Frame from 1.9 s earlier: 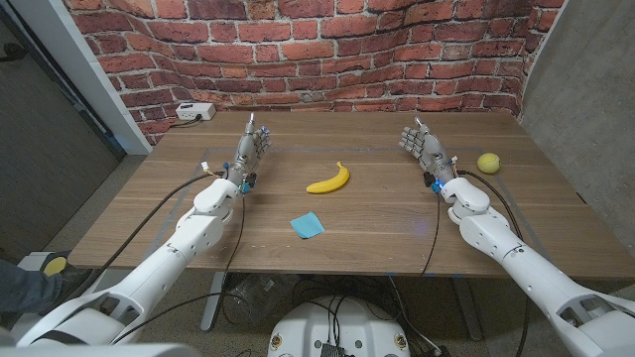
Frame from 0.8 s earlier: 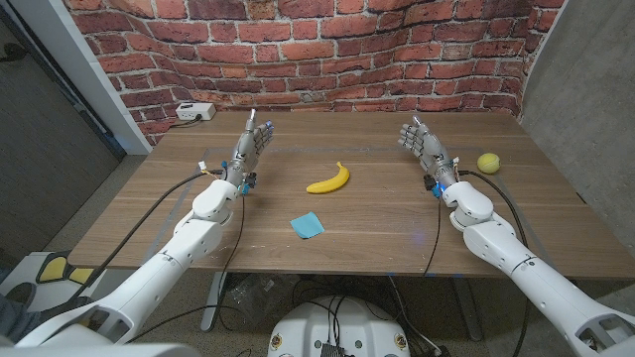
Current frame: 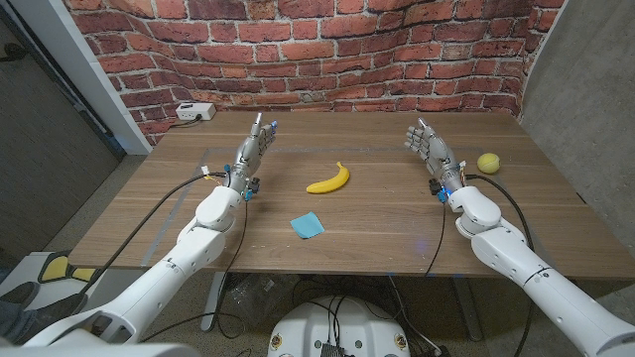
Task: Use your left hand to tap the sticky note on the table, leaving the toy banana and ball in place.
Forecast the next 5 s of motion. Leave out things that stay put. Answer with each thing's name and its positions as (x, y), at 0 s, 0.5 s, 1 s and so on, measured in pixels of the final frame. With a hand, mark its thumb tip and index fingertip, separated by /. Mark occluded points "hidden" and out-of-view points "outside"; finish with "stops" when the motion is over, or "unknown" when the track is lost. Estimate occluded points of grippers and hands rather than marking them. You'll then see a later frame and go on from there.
left robot hand: (260, 113)/(276, 123) (260, 116)/(276, 123) (256, 126)/(273, 130) (252, 136)/(269, 137) (253, 147)/(268, 145) (271, 163)/(275, 156) (289, 176)/(283, 165) (300, 188)/(289, 172) (304, 199)/(293, 180) (307, 205)/(298, 184) (309, 211)/(303, 186)
right robot hand: (420, 119)/(409, 128) (420, 120)/(409, 130) (419, 123)/(408, 133) (418, 126)/(408, 136) (417, 129)/(408, 138) (419, 131)/(411, 140) (424, 135)/(415, 143) (428, 137)/(417, 145) stops

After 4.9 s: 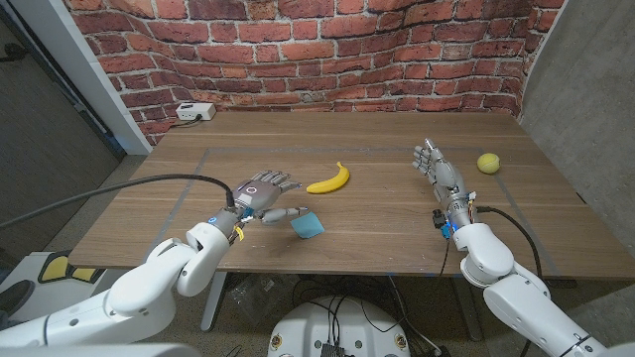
left robot hand: (309, 209)/(302, 184) (312, 217)/(307, 194) (319, 224)/(311, 195) (321, 230)/(311, 206) (325, 232)/(314, 209) (327, 234)/(315, 211) (328, 236)/(315, 213) stops

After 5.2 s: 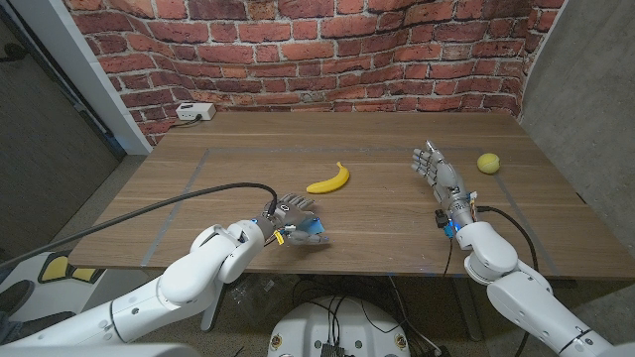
left robot hand: (328, 240)/(317, 218) (328, 240)/(317, 218) (328, 237)/(317, 217) (327, 235)/(318, 216) (323, 234)/(315, 214) (319, 232)/(312, 211) (317, 229)/(311, 210) (321, 227)/(314, 210) (326, 230)/(318, 214) (329, 233)/(320, 217) (327, 235)/(321, 220)

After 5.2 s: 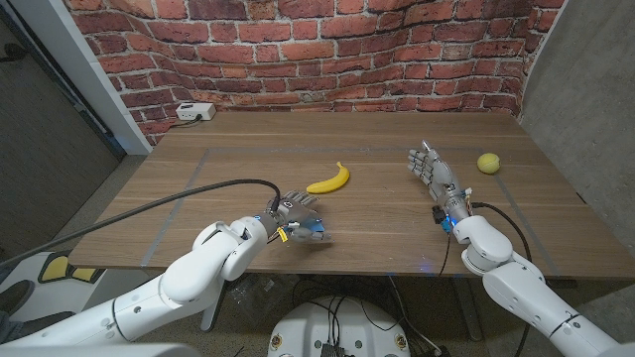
left robot hand: (324, 236)/(321, 220) (328, 237)/(321, 220) (332, 239)/(320, 220) (335, 240)/(321, 222) (338, 242)/(324, 224) stops
right robot hand: (424, 142)/(410, 151) (423, 142)/(410, 152) (423, 143)/(410, 152) (425, 141)/(412, 151) (428, 139)/(414, 150) (432, 140)/(416, 150) (435, 140)/(418, 150) (437, 142)/(420, 151) (439, 143)/(421, 152) stops

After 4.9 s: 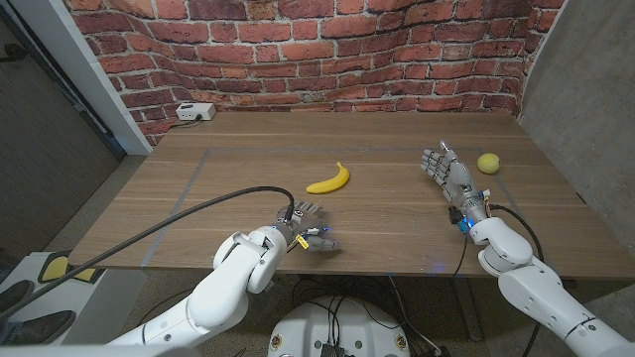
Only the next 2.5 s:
left robot hand: (339, 246)/(326, 228) (334, 231)/(323, 217) (328, 206)/(319, 183) (335, 170)/(316, 145) (328, 137)/(312, 120) (321, 128)/(314, 122)
right robot hand: (442, 141)/(425, 151) (444, 137)/(428, 147) (438, 134)/(422, 143) (432, 128)/(415, 137) (428, 121)/(411, 130) (421, 117)/(402, 126)

